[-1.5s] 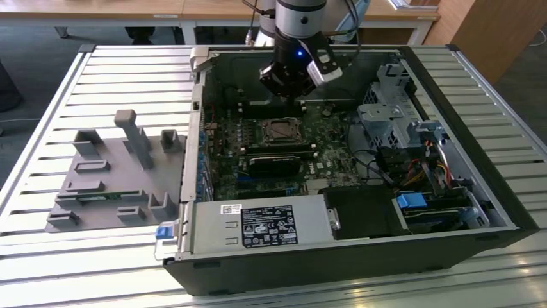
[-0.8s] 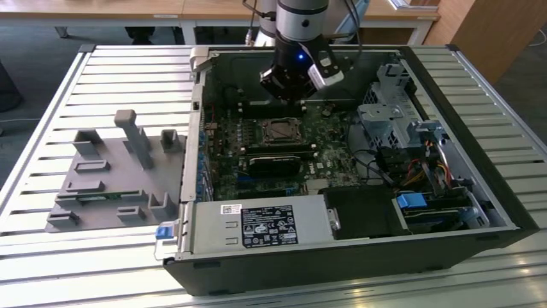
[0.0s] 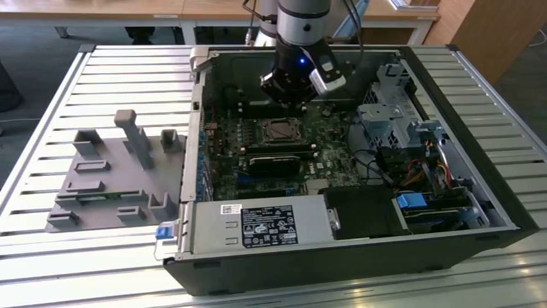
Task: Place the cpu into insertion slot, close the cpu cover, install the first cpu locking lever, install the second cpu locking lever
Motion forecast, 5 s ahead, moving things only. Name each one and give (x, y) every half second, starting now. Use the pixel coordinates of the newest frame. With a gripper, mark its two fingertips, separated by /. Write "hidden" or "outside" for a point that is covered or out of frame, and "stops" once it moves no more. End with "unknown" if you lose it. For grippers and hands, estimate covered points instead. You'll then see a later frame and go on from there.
gripper: (289, 120)/(289, 120) (289, 123)/(289, 123) (290, 126)/(290, 126) (290, 125)/(289, 125) (290, 129)/(290, 129) (290, 132)/(290, 132) (290, 136)/(290, 136) (290, 138)/(290, 138) (281, 139)/(281, 139) (275, 141)/(275, 141) (274, 142)/(274, 142)

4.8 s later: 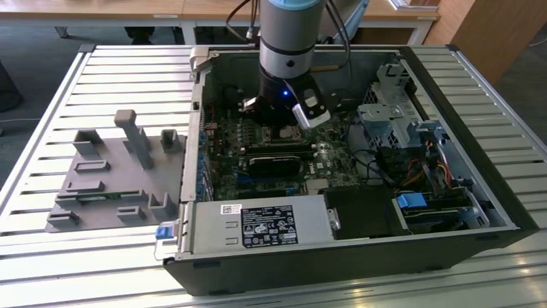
gripper: (275, 142)/(274, 142) (274, 143)/(274, 143) (274, 145)/(274, 145) (273, 147)/(273, 147) (271, 149)/(271, 149) (271, 148)/(271, 148) (270, 149)/(270, 149) (269, 150)/(268, 150) stops

